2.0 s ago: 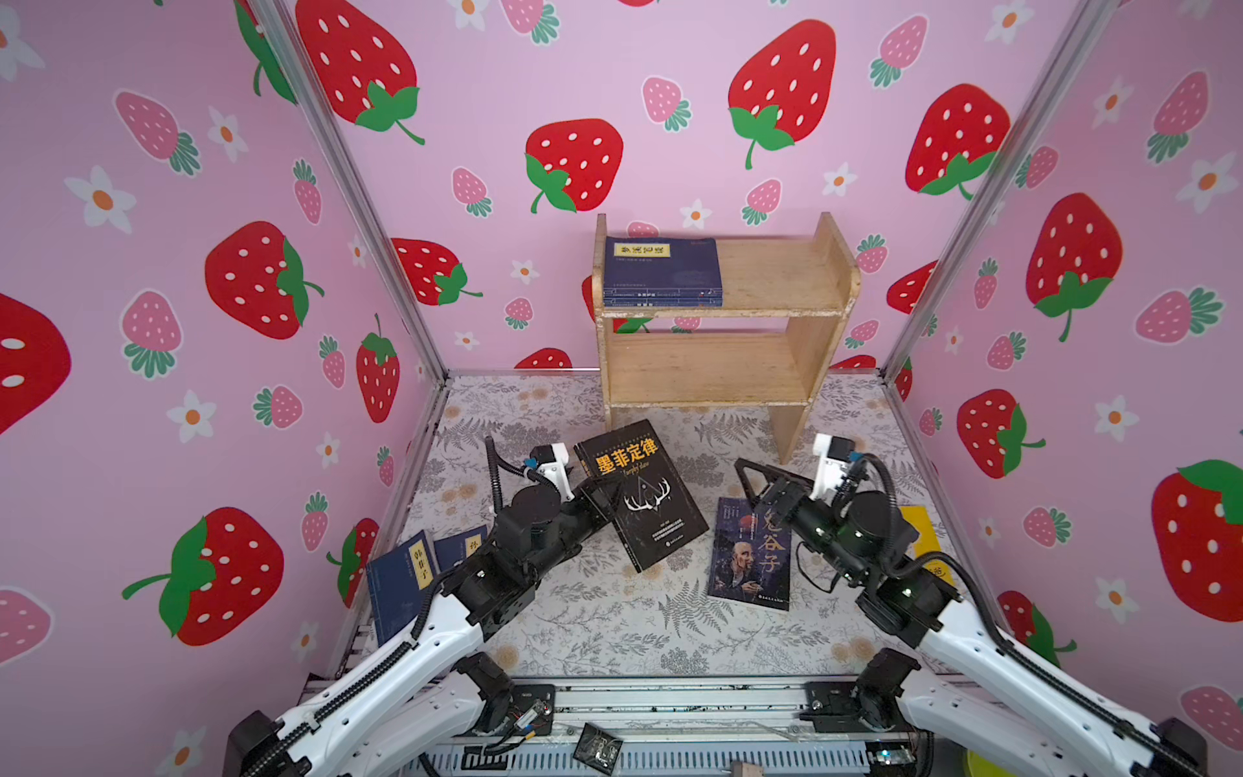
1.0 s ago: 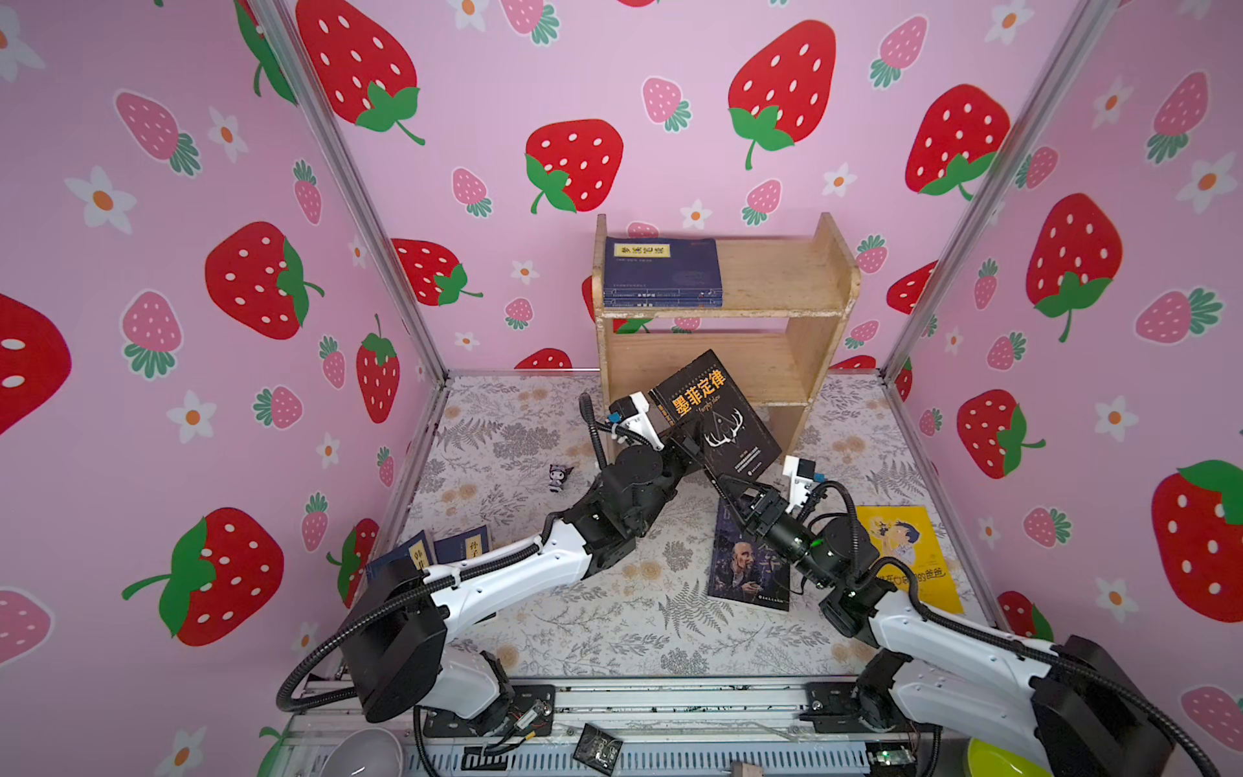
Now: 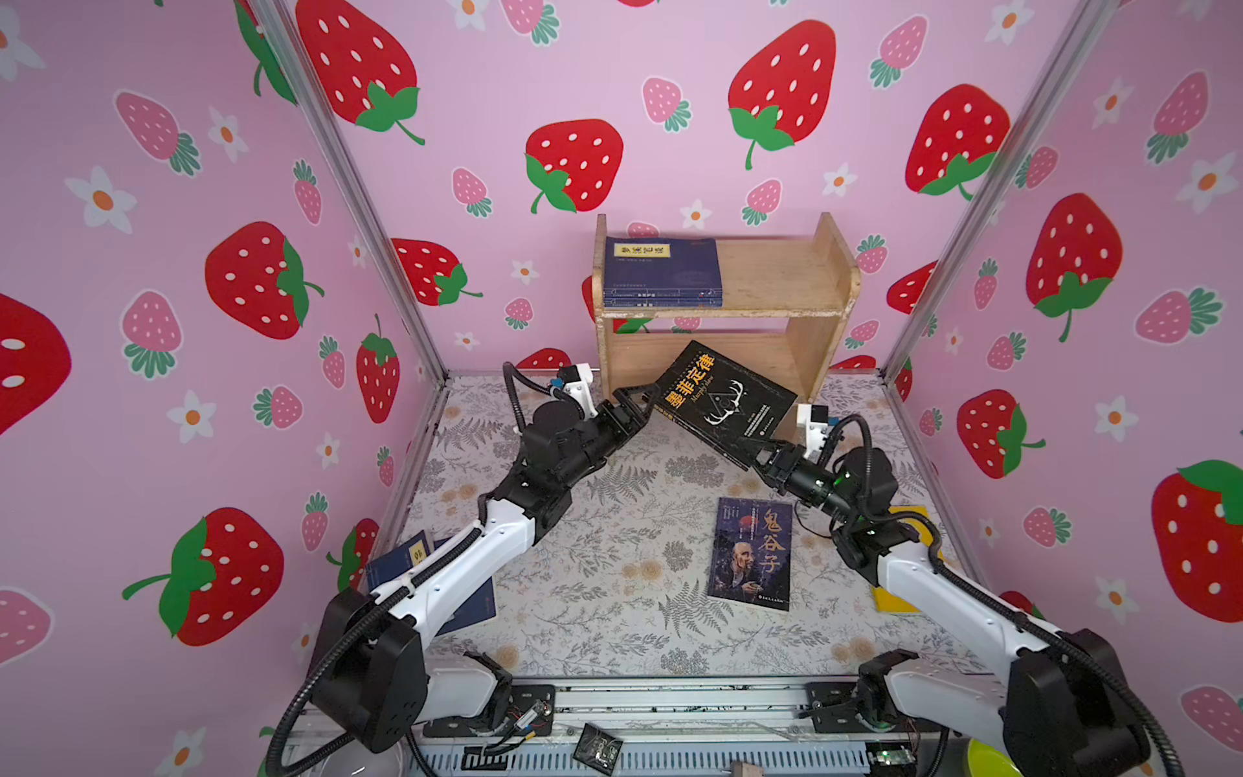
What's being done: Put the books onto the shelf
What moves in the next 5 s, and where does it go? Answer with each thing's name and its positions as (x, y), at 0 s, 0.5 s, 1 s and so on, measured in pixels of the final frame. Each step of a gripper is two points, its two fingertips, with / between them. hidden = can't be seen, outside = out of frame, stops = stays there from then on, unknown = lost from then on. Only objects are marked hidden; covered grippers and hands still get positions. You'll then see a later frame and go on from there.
black book with antlers: (721, 404) (708, 412) (705, 410) (691, 401) (674, 393) (674, 378) stops
robot's left gripper: (642, 408)/(660, 389) (646, 433)/(663, 423) (643, 423)/(654, 416) (635, 405)/(637, 402) (627, 408)/(630, 405) (628, 390)/(631, 386) (618, 400)/(635, 379) (599, 406)/(638, 402) (597, 423)/(638, 426) (585, 409)/(627, 408) (589, 414)/(632, 417)
robot's right gripper: (734, 443)/(735, 445) (736, 446)/(737, 447) (735, 449)/(736, 450) (728, 421)/(729, 423) (735, 381)/(745, 389) (713, 395)/(731, 399) (711, 397)/(731, 401) (709, 399)/(735, 399) (710, 393)/(741, 387) (699, 394)/(726, 388) (698, 393)/(724, 388)

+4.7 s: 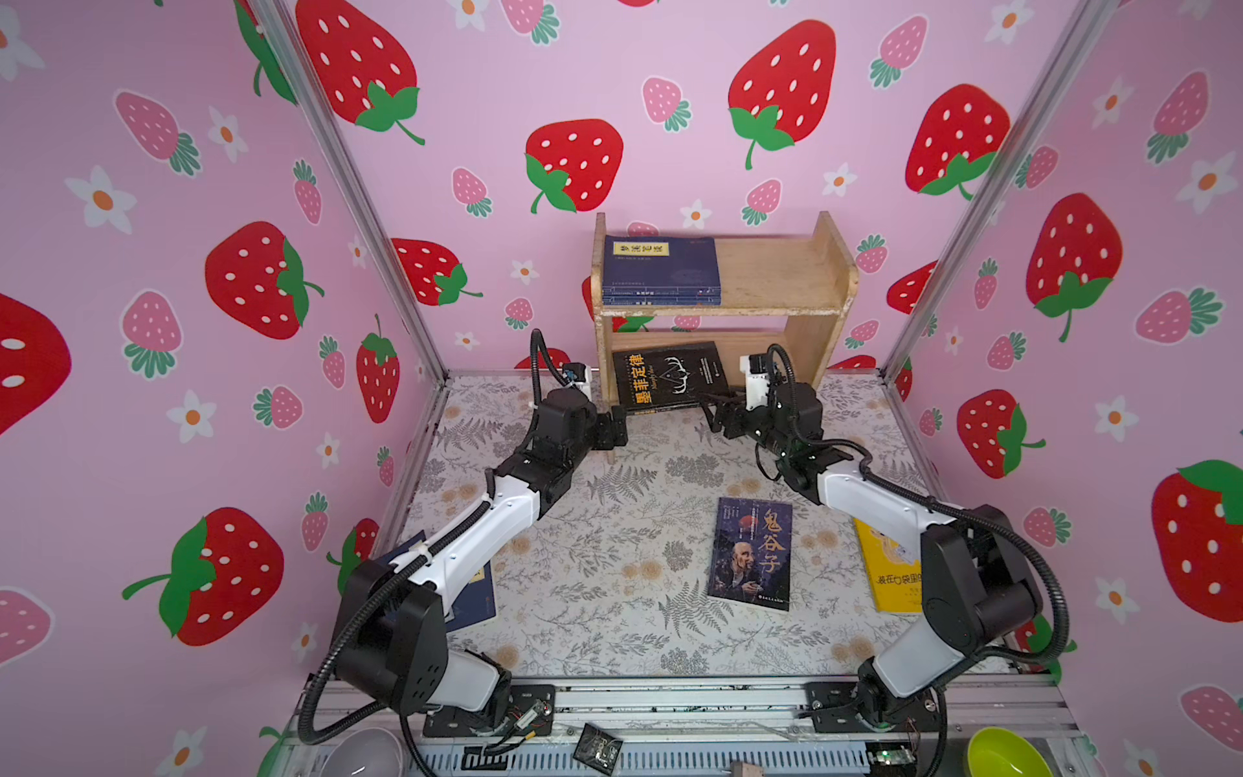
robot's left gripper: (582, 409)/(625, 409) (596, 419)/(637, 426) (595, 408)/(628, 411) (591, 401)/(619, 402) (589, 403)/(621, 402) (580, 405)/(615, 402) (573, 421)/(613, 419) (665, 514)/(704, 517) (704, 550)/(743, 551) (717, 545)/(754, 538) (733, 527)/(755, 519)
robot's right gripper: (699, 394)/(725, 388) (698, 392)/(724, 388) (694, 393)/(719, 389) (689, 385)/(712, 382) (689, 385)/(712, 382) (687, 388)/(714, 383) (710, 386)/(744, 381) (761, 496)/(803, 510) (778, 559)/(803, 573) (771, 548)/(778, 552) (744, 537)/(750, 540)

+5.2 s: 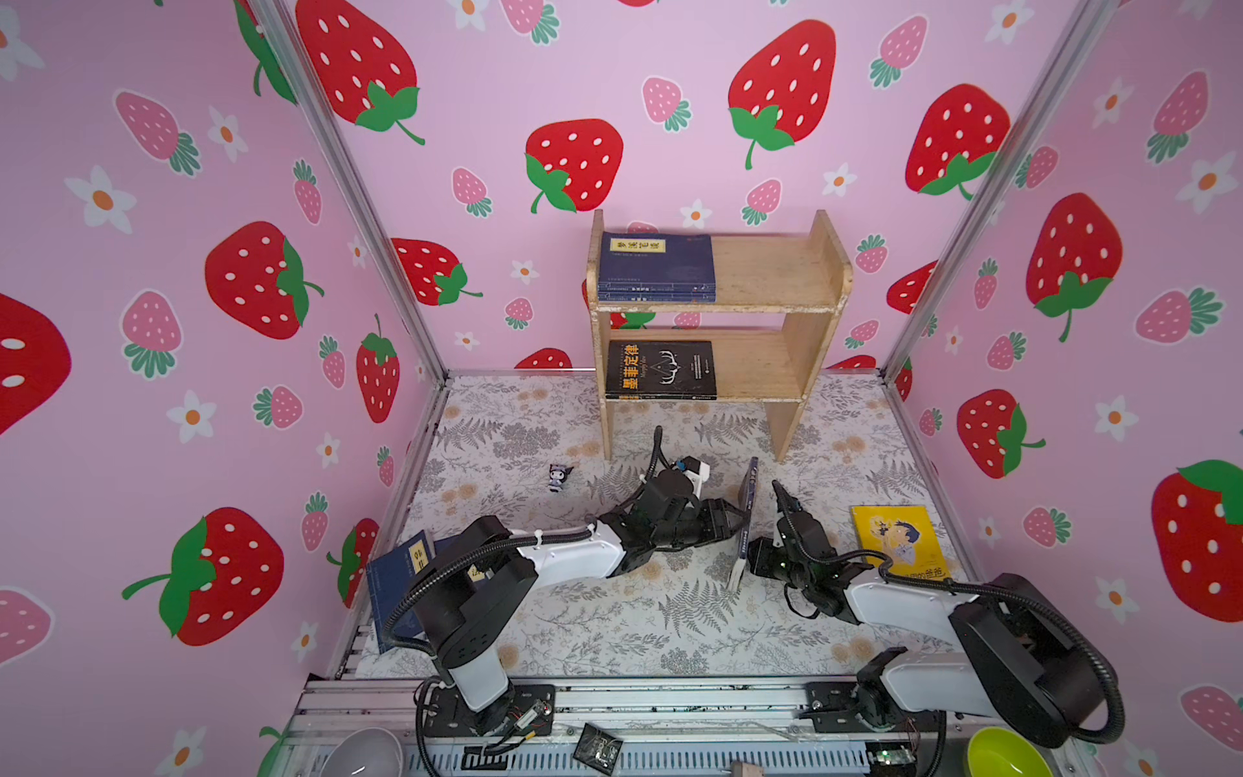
purple book with portrait: (744, 524) (740, 523) (731, 523) (727, 511) (692, 475) (681, 431) (688, 413) (693, 414) (702, 427) (711, 439) (691, 424)
robot's left gripper: (731, 525)/(749, 520) (726, 525)/(752, 519) (729, 513)/(746, 512) (714, 506)/(720, 505) (668, 477)/(673, 476) (655, 429)/(659, 426) (664, 419)/(667, 416) (666, 421)/(675, 411) (636, 426)/(666, 412) (672, 450)/(695, 441) (677, 426)/(680, 424)
robot's right gripper: (739, 545)/(744, 547) (734, 545)/(740, 547) (729, 536)/(736, 538) (731, 515)/(747, 520) (756, 492)/(768, 500) (713, 490)/(712, 500) (687, 462)/(679, 470) (697, 452)/(694, 454) (736, 459)/(736, 461) (729, 482)/(729, 483) (725, 468)/(724, 469)

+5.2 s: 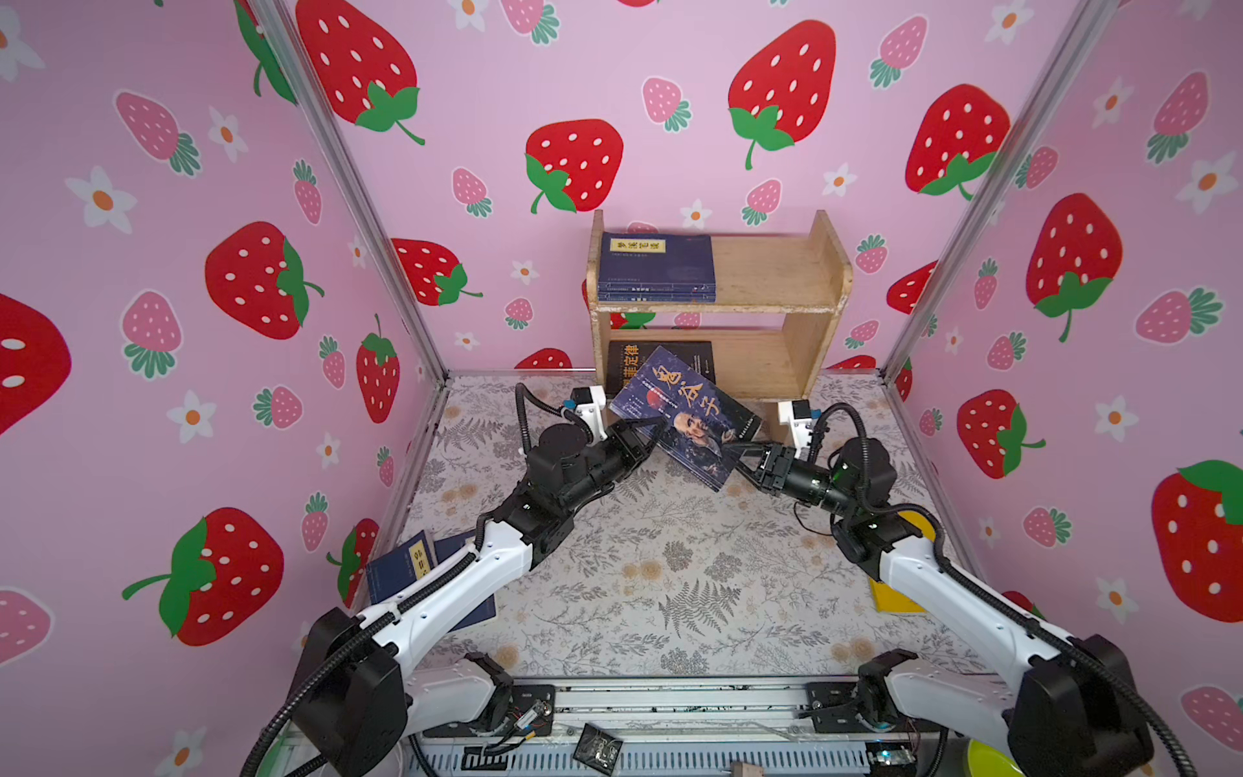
purple book with portrait: (684, 418) (675, 393) (667, 368) (662, 355) stops
robot's left gripper: (661, 423)/(663, 420) (651, 379)/(654, 376) (652, 361)/(654, 357) (651, 362)/(653, 358) (652, 364)/(654, 360) (649, 375)/(657, 361) (592, 371)/(615, 344) (580, 396)/(612, 387) (554, 417)/(595, 405) (541, 476)/(581, 455) (648, 506)/(688, 507)
robot's right gripper: (722, 448)/(723, 455) (724, 396)/(733, 404) (722, 370)/(738, 378) (709, 372)/(722, 379) (706, 369)/(717, 375) (706, 371)/(714, 375) (705, 371)/(713, 375) (702, 371)/(713, 376) (724, 366)/(752, 371) (859, 448)/(904, 476) (912, 513)/(951, 551)

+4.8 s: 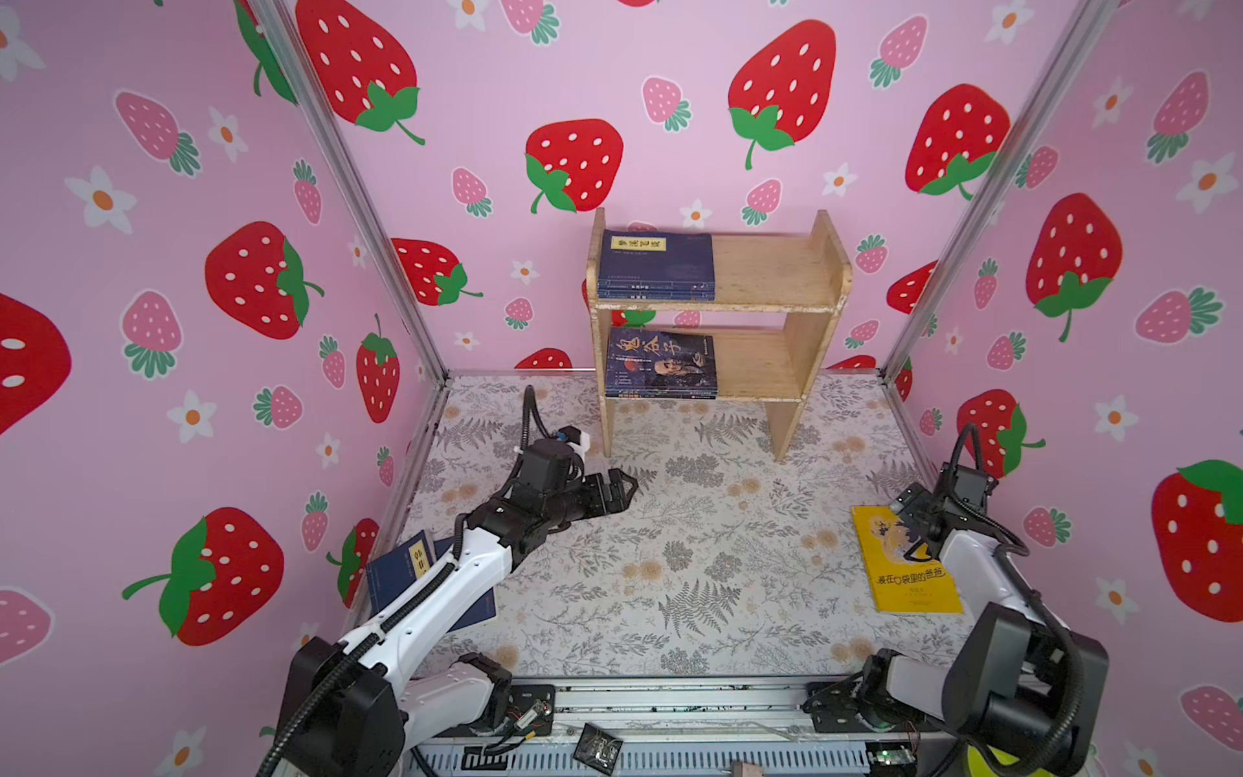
yellow book: (905, 557) (905, 557) (871, 550) (801, 548) (734, 542) (707, 530) (695, 523) (674, 499) (655, 422) (664, 410) (663, 404)
robot's left gripper: (597, 493)/(637, 485) (710, 511)/(749, 519) (724, 512)/(763, 515) (724, 541)/(760, 530) (699, 537)/(730, 517) (690, 526)/(706, 513) (683, 519)/(687, 517) (658, 493)/(663, 491) (641, 421)/(646, 418) (649, 409)/(653, 407) (646, 408)/(649, 405)
robot's right gripper: (914, 498)/(954, 537) (918, 522)/(956, 560) (877, 504)/(908, 540) (796, 499)/(824, 528) (729, 505)/(755, 527) (706, 497)/(723, 512) (696, 497)/(713, 513) (721, 456)/(736, 474) (715, 475)/(715, 487) (687, 463)/(680, 475) (675, 447)/(673, 449)

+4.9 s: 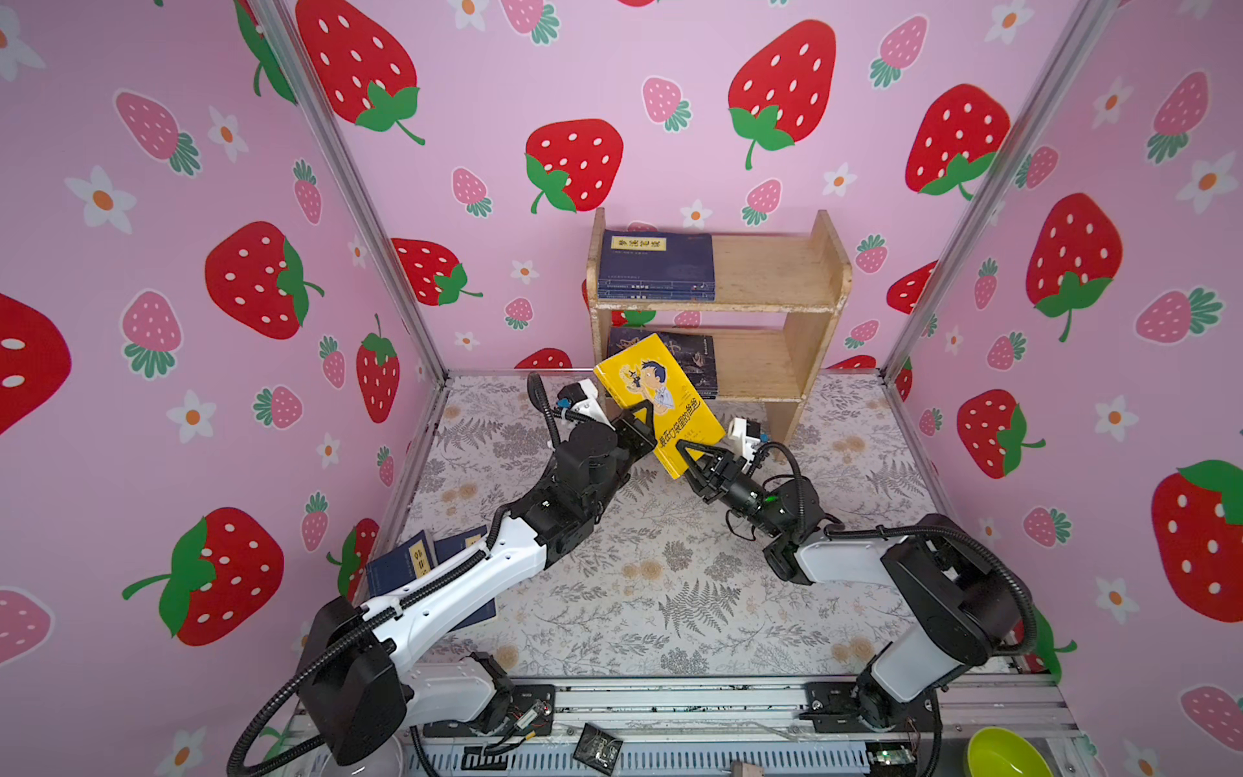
yellow book: (660, 404) (676, 404) (705, 404) (693, 390) (680, 376) (668, 361) (669, 355) stops
robot's left gripper: (647, 406)/(651, 403) (630, 400)/(657, 383) (624, 413)/(649, 405) (649, 413)/(657, 408) (647, 390)/(649, 387) (631, 363)/(634, 360) (633, 356)/(635, 353) stops
robot's right gripper: (675, 446)/(671, 452) (694, 440)/(692, 442) (729, 442)/(728, 443) (732, 455)/(731, 456) (735, 419)/(738, 426) (744, 383)/(759, 392) (726, 383)/(745, 392) (718, 376)/(731, 382) (712, 372)/(721, 377) stops

